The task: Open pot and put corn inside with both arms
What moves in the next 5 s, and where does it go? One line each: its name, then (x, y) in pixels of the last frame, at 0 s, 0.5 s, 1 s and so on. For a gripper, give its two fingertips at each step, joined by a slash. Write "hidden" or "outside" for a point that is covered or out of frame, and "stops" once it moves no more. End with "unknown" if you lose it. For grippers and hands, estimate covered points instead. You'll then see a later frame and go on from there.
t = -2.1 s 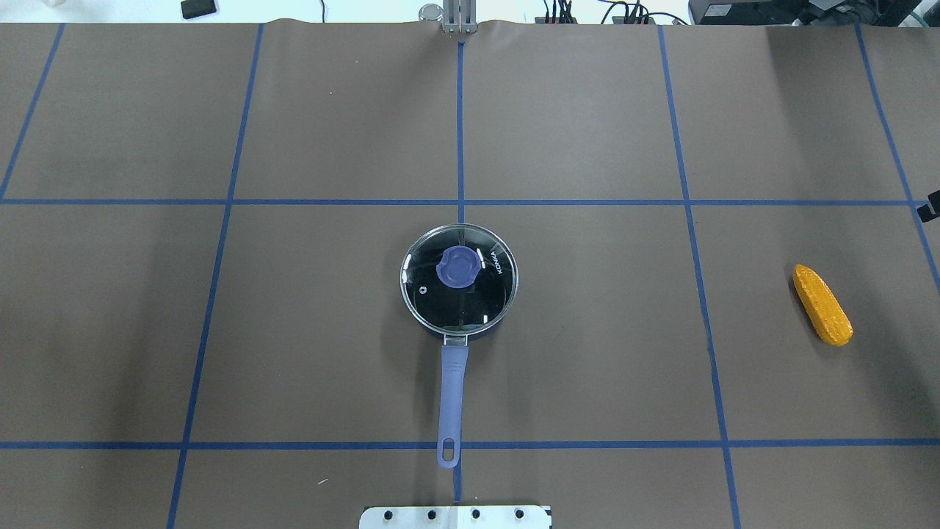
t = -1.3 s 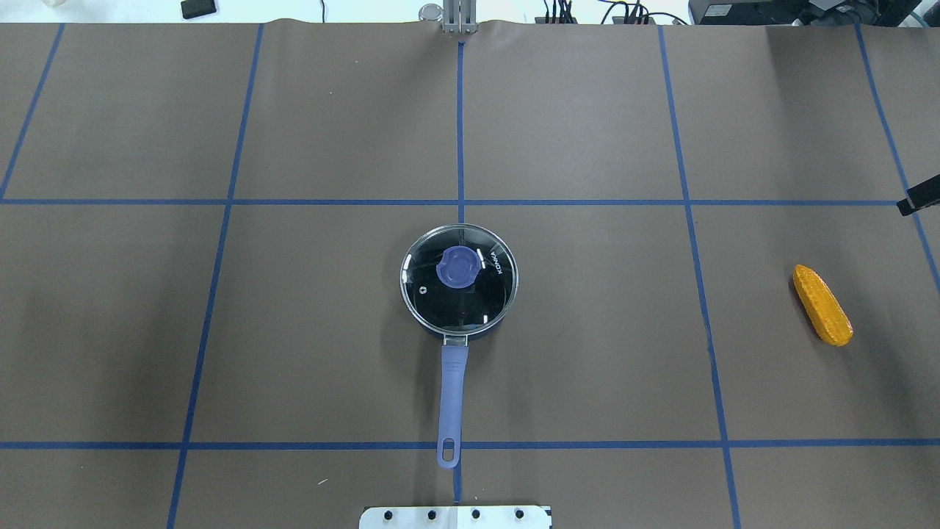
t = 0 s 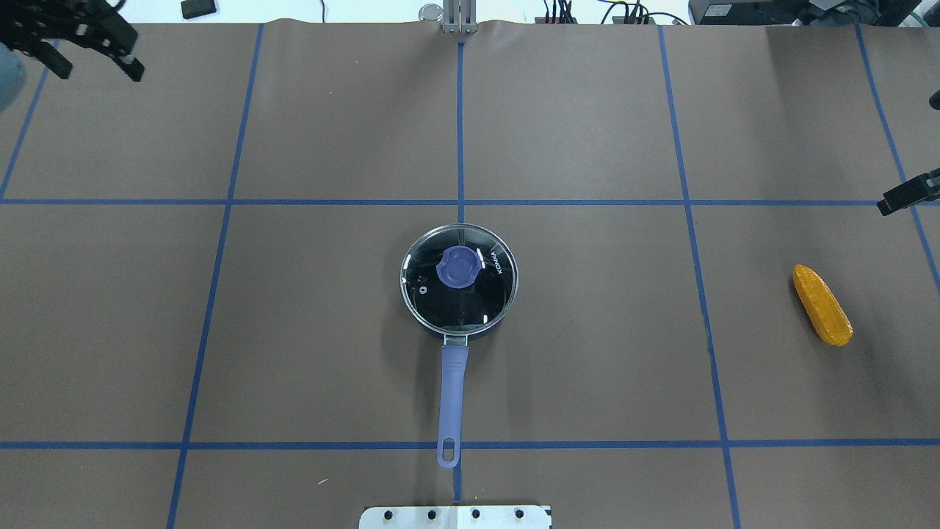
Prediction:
robot's left gripper: (68, 74)/(135, 77) (196, 101)/(259, 108) (283, 125)/(346, 141) (346, 159)/(410, 172) (370, 179)/(435, 189) stops
robot's right gripper: (884, 208)/(939, 190) (868, 218)/(920, 201) (854, 240)/(905, 227) (850, 256)/(901, 243) (816, 274)/(864, 258) (805, 292)/(852, 274) (807, 305)/(851, 287) (806, 312)/(847, 294) (806, 315)/(839, 300) (805, 319)/(833, 305) (810, 317)/(830, 305)

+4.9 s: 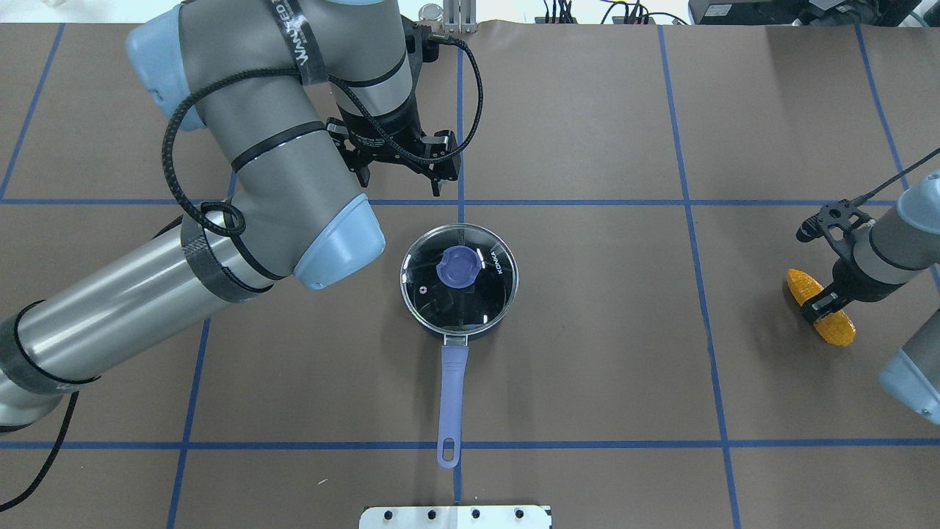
glass lid with blue knob: (458, 279) (458, 279) (458, 279) (458, 279) (458, 279) (458, 279) (459, 279) (460, 279) (461, 276) (450, 253) (420, 223)
yellow corn cob: (821, 307) (814, 294) (796, 273) (743, 228) (722, 217) (718, 217) (717, 218) (716, 219) (713, 221) (689, 223) (645, 230)
robot's left gripper: (370, 181)/(435, 189) (371, 181)/(436, 189) (393, 206)/(457, 217) (419, 236)/(480, 253) (431, 248)/(490, 266) (431, 253)/(489, 269) (435, 261)/(489, 274) (443, 265)/(482, 274) (443, 262)/(483, 271) (435, 237)/(474, 246) (398, 204)/(437, 214)
robot's right gripper: (809, 318)/(831, 306) (803, 306)/(824, 294) (772, 273)/(793, 262) (724, 237)/(747, 226) (707, 230)/(730, 219) (704, 230)/(726, 219) (702, 231)/(725, 220) (702, 232)/(725, 221) (700, 233)/(723, 222) (677, 236)/(699, 224) (630, 245)/(651, 232)

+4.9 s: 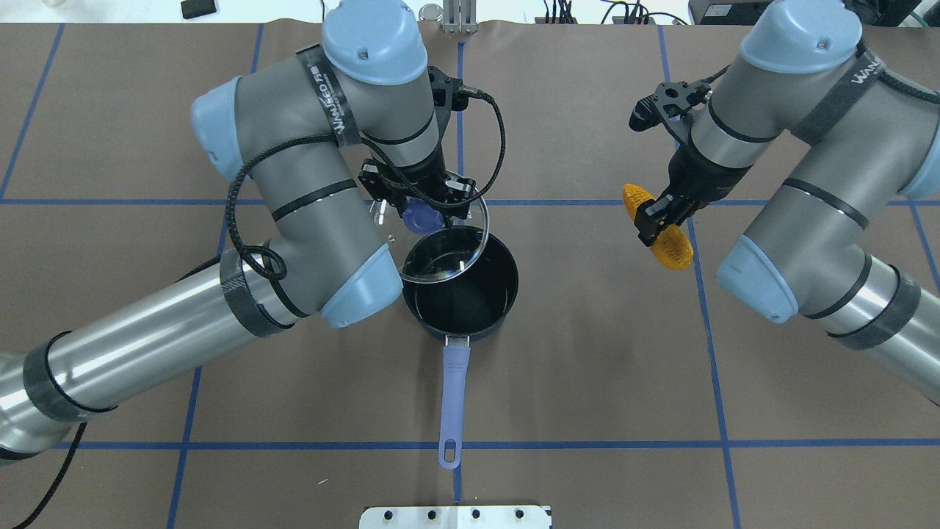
glass lid with blue knob: (430, 228) (382, 206) (330, 187) (273, 183) (226, 190) (163, 213) (119, 248) (94, 270) (95, 273) (96, 275) (109, 279)
yellow corn cob: (658, 226) (596, 246) (535, 261) (477, 263) (456, 278) (470, 285) stops
robot's left gripper: (408, 211)/(448, 221) (353, 184)/(392, 195) (280, 162)/(317, 174) (238, 163)/(273, 176) (200, 173)/(234, 187) (140, 196)/(172, 211) (92, 236)/(121, 251) (71, 255)/(99, 270) stops
robot's right gripper: (643, 241)/(665, 229) (568, 264)/(592, 253) (493, 277)/(519, 267) (447, 272)/(472, 262) (437, 272)/(467, 261) (426, 263)/(481, 243) (440, 233)/(495, 214) (454, 222)/(508, 203) (463, 221)/(517, 201) (468, 221)/(522, 201) (471, 221)/(524, 202)

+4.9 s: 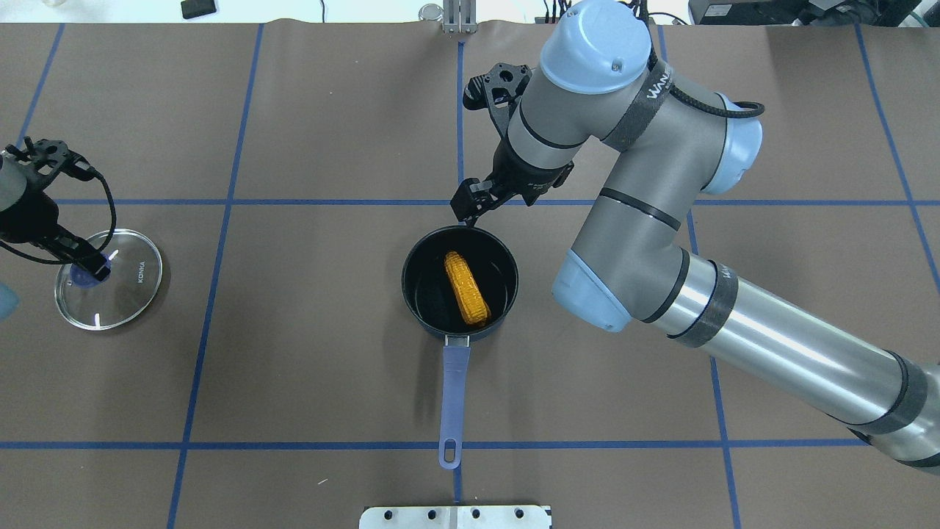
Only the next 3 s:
robot's left gripper: (71, 259)/(103, 275) (67, 252)/(109, 274) (39, 214)/(84, 234) outside/(31, 198) outside outside outside
robot's right gripper: (470, 221)/(524, 202) (476, 213)/(529, 193) (549, 175)/(604, 160) (644, 147)/(701, 133) (753, 138)/(814, 132) (890, 154)/outside outside

